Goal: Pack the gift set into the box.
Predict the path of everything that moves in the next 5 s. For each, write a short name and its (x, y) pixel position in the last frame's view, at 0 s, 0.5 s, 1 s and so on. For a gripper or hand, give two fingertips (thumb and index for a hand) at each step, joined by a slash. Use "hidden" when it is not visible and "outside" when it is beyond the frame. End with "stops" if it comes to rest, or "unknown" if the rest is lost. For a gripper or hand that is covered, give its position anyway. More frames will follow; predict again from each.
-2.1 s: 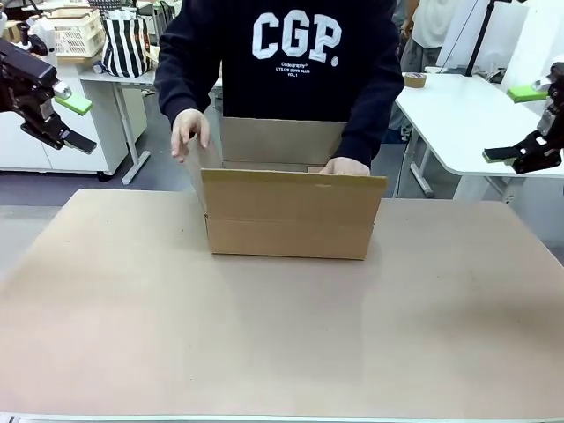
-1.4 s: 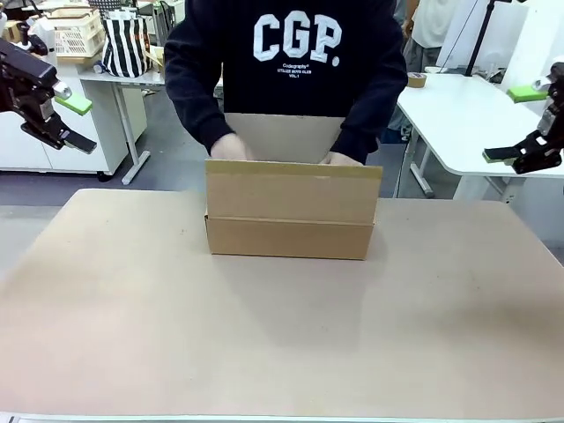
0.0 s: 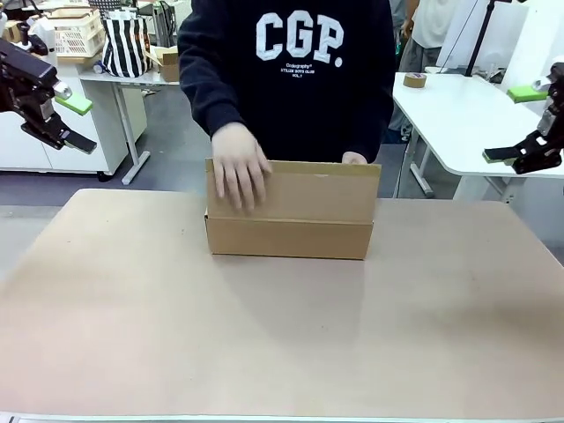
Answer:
brown cardboard box: (290, 209) (290, 211) (295, 222) (300, 233) (291, 235) (298, 235) (294, 235) stops
hand on the left: (270, 172)/(263, 202) (279, 190)/(279, 208) (277, 184)/(264, 201) (276, 178)/(249, 195) stops
hand on the right: (345, 166)/(365, 179) (347, 173)/(371, 191) (340, 192)/(364, 205) (333, 211)/(358, 219) (316, 182)/(345, 198) stops
robot's left gripper: (86, 110)/(91, 146) (86, 110)/(91, 146) (86, 110)/(91, 146) (86, 110)/(91, 146) (86, 110)/(91, 146) (86, 110)/(91, 146) (86, 110)/(91, 146) (88, 110)/(92, 145) (155, 119)/(152, 116) (192, 120)/(186, 105) (210, 156)/(214, 132)
robot's right gripper: (485, 155)/(505, 98) (485, 155)/(505, 98) (485, 155)/(505, 98) (485, 155)/(505, 98) (485, 155)/(505, 98) (485, 155)/(505, 98) (485, 155)/(505, 98) (484, 156)/(503, 99) (415, 147)/(428, 129) (387, 126)/(393, 140) (381, 127)/(390, 143)

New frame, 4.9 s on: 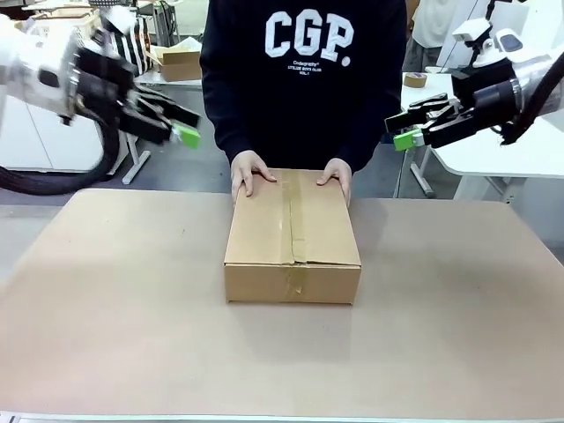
hand on the left: (276, 181)/(249, 195) (275, 180)/(249, 195) (274, 179)/(248, 194) (274, 179)/(248, 193) (275, 180)/(248, 194) (275, 181)/(248, 194) (274, 181)/(248, 194) (274, 182)/(248, 194) (306, 162)/(299, 170) outside outside
hand on the right: (318, 183)/(347, 201) (318, 183)/(347, 200) (318, 181)/(347, 199) (318, 182)/(347, 199) (319, 183)/(347, 200) (319, 183)/(347, 200) (319, 183)/(347, 200) (318, 183)/(347, 200) (345, 163)/(353, 178) (363, 119)/(369, 128) (388, 88)/(395, 90)
robot's left gripper: (198, 134)/(197, 115) (237, 203)/(255, 171) (252, 210)/(260, 181) (251, 229)/(252, 203) (261, 231)/(260, 205) (263, 231)/(263, 205) stops
robot's right gripper: (385, 129)/(393, 143) (351, 138)/(360, 165) (322, 185)/(329, 210) (309, 205)/(316, 228) (310, 204)/(316, 226) (317, 203)/(320, 224) stops

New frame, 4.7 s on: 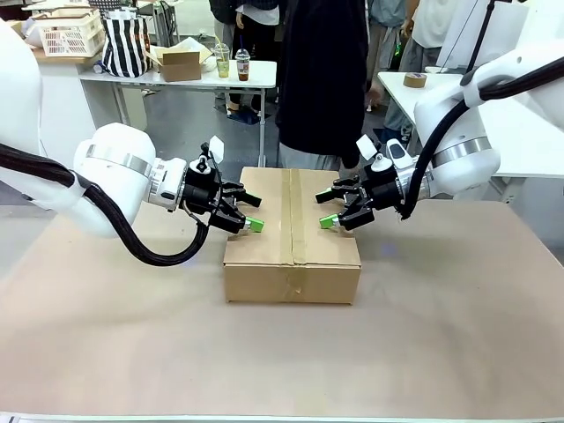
roll of brown packing tape: (415, 80) (426, 73) (436, 66) (376, 72) (343, 85) (321, 90) (309, 96) (308, 102) stops
hand on the left: outside outside outside (368, 56)/(379, 41) (327, 65)/(336, 60) (307, 70)/(314, 63) (295, 74)/(302, 69) (293, 79)/(300, 77) (292, 84)/(298, 81) (290, 81)/(296, 74) (289, 77)/(295, 69)
hand on the right: (370, 99)/(376, 106) (401, 81)/(408, 80) (431, 63)/(440, 55) (374, 67)/(385, 56) (344, 67)/(354, 65) (320, 73)/(330, 71) (308, 77)/(316, 75) (306, 83)/(313, 81) stops

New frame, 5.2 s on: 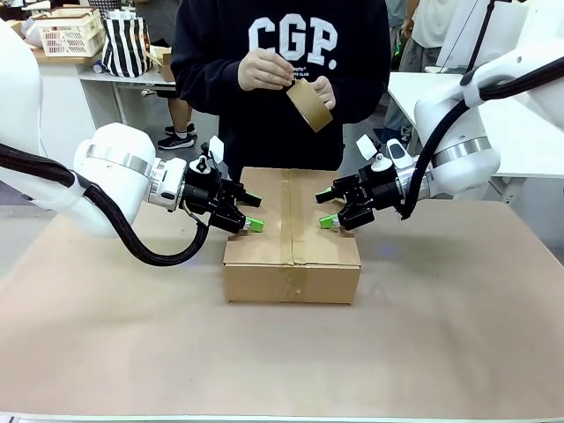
roll of brown packing tape: (309, 105) (311, 103) (310, 100) (309, 98) (308, 101) (308, 104) (308, 111) (307, 117) (305, 119) (299, 126) (293, 137)
hand on the left: (288, 78)/(293, 72) (296, 78)/(304, 75) (295, 75)/(302, 71) (294, 75)/(301, 70) (292, 77)/(298, 72) (291, 81)/(298, 77) (291, 87)/(297, 85) (291, 90)/(297, 89) (293, 93)/(300, 90) (291, 102)/(297, 103) (291, 146)/(296, 153)
hand on the right: (305, 84)/(312, 83) (307, 82)/(313, 80) (305, 80)/(313, 78) (304, 78)/(311, 76) (303, 80)/(310, 80) (302, 82)/(309, 82) (300, 85)/(307, 90) (300, 88)/(308, 97) (302, 90)/(311, 102) (296, 99)/(308, 113) (288, 115)/(303, 131)

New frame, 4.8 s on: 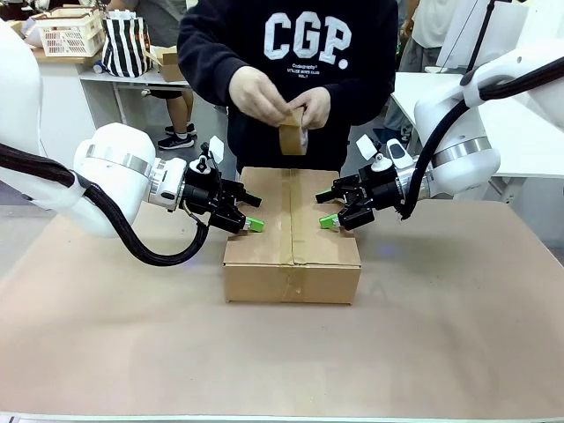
roll of brown packing tape: (293, 131) (292, 146) (291, 160) (292, 168) (294, 170) (295, 171) (296, 167) (295, 163) (296, 161) (292, 148) (289, 137)
hand on the left: (287, 111)/(293, 116) (297, 199)/(301, 208) (304, 274)/(308, 285) (302, 294)/(305, 306) (300, 297)/(301, 309) (303, 273)/(298, 289) (314, 175)/(316, 200) (281, 158)/(278, 181) (280, 175)/(276, 185) (275, 172)/(271, 190) (274, 171)/(271, 191)
hand on the right: (288, 107)/(303, 123) (287, 128)/(304, 144) (286, 147)/(304, 163) (286, 157)/(306, 170) (287, 159)/(307, 173) (289, 159)/(308, 173) (290, 151)/(309, 167) (289, 147)/(309, 164) (292, 149)/(310, 164) (282, 130)/(303, 145) (280, 116)/(299, 132)

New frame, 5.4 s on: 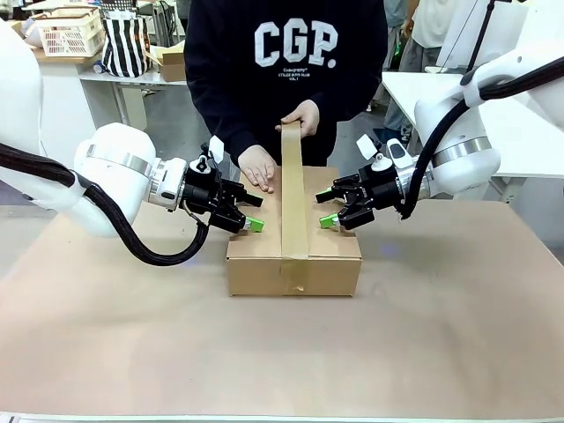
roll of brown packing tape: (291, 140) (289, 155) (291, 174) hidden hidden hidden hidden hidden hidden hidden hidden
hand on the left: (274, 172)/(271, 191) (275, 172)/(271, 190) (279, 179)/(273, 189) (293, 173)/(294, 183) (307, 167)/(314, 177) (315, 163)/(326, 172) (312, 161)/(325, 167) stops
hand on the right: (282, 121)/(300, 136) (280, 140)/(299, 152) (282, 161)/(300, 170) (288, 163)/(303, 172) (294, 164)/(307, 175) (298, 165)/(310, 176) (301, 166)/(312, 177) stops

